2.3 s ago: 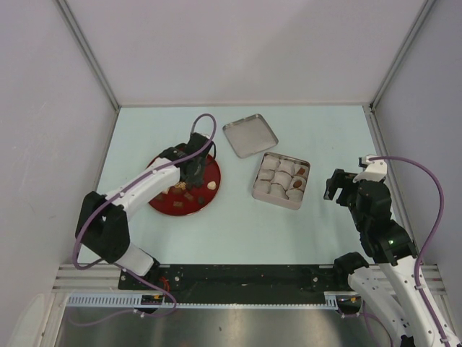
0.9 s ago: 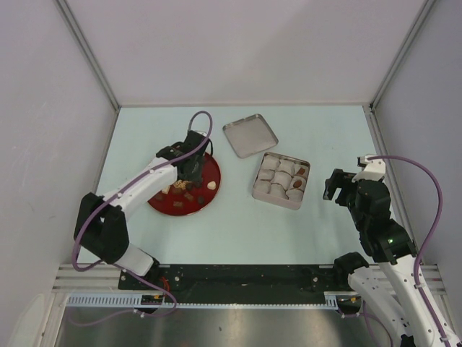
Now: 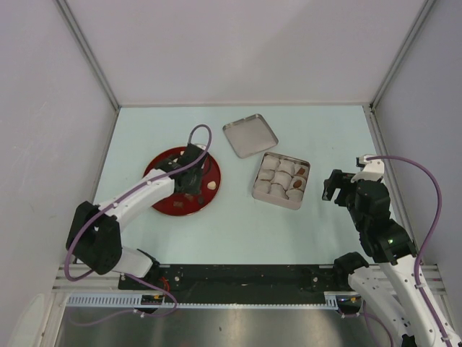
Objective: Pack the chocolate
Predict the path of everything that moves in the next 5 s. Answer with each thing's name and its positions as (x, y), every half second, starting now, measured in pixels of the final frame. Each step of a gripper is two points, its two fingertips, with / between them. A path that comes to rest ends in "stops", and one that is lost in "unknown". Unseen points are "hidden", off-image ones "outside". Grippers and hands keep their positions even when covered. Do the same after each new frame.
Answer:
brown oval chocolate: hidden hidden hidden hidden hidden (271, 171) hidden hidden hidden hidden (292, 197)
robot's left gripper: (189, 189)/(194, 190) (189, 193)/(195, 194) (190, 192)/(196, 193) (190, 185)/(195, 186) (216, 176)/(221, 179) (254, 185)/(258, 190) (267, 192)/(269, 198) (269, 196)/(271, 201) (272, 197)/(274, 202) (272, 196)/(274, 202) (258, 186)/(262, 191)

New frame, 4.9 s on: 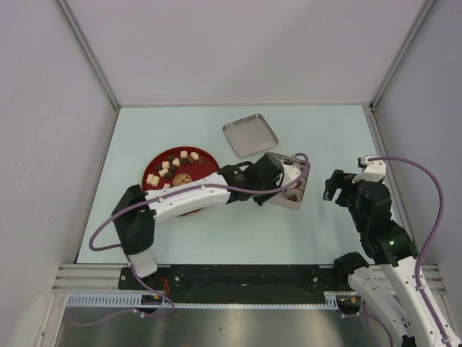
robot's left gripper: (264, 190)/(267, 195) (215, 181)/(220, 184) (187, 186)/(195, 187) (183, 181)/(190, 182) (191, 174)/(199, 174) (194, 174)/(200, 174) (195, 175)/(201, 176) (193, 170)/(198, 171) (223, 155)/(228, 157) (264, 166)/(269, 170) (269, 170)/(272, 174)
robot's right gripper: (328, 180)/(353, 183) (330, 180)/(355, 183) (327, 180)/(352, 183) (323, 181)/(348, 183) (320, 178)/(345, 180) stops

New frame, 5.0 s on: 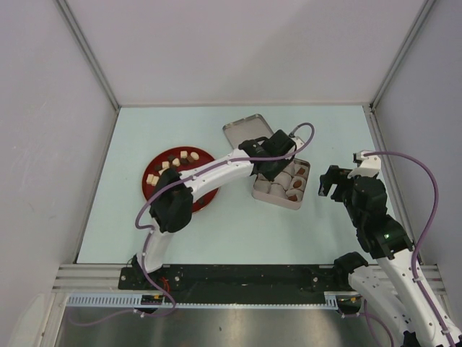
robot's left gripper: (269, 171)/(273, 175) (269, 173)/(272, 177) (268, 173)/(272, 178) (265, 157)/(270, 162) (221, 156)/(227, 158) (194, 188)/(200, 189) (189, 199)/(196, 200) (190, 200)/(196, 201) (190, 200)/(196, 201) (189, 200)/(196, 201) (188, 193)/(194, 194)

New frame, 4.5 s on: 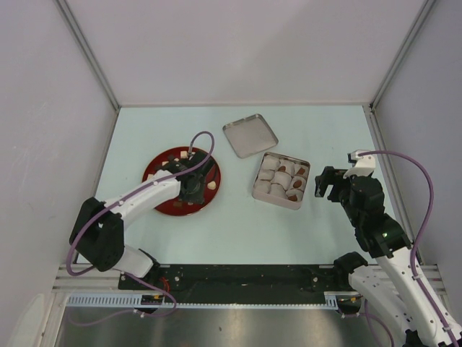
robot's left gripper: (189, 200)/(196, 201) (188, 193)/(194, 194) (195, 181)/(201, 182) (236, 176)/(242, 178) (263, 180)/(268, 183) (266, 187)/(271, 190) (268, 189)/(273, 192) (268, 188)/(274, 192) (269, 187)/(275, 192) (256, 171)/(262, 174) (213, 180)/(219, 182)

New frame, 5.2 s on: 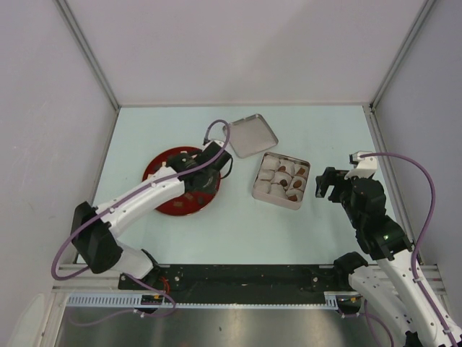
brown rectangular chocolate: (188, 196) hidden hidden hidden hidden hidden hidden (244, 168) (269, 177) hidden hidden
robot's left gripper: (202, 186)/(207, 187) (184, 203)/(190, 204) (182, 208)/(189, 208) (182, 211)/(189, 211) (183, 212)/(191, 212) (182, 213)/(188, 212) (184, 203)/(190, 203) (211, 188)/(217, 190) (251, 191)/(255, 195) (258, 196)/(262, 201) (255, 200)/(259, 204)

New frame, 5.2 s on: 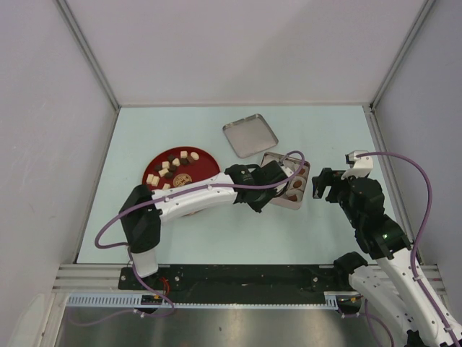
robot's left gripper: (255, 201)/(259, 205) (256, 200)/(260, 204) (256, 200)/(260, 204) (257, 195)/(262, 200) (200, 176)/(205, 177) (163, 194)/(167, 193) (159, 200)/(165, 199) (158, 197)/(165, 197) (159, 196)/(167, 196) (164, 198)/(170, 198) (163, 189)/(169, 189)

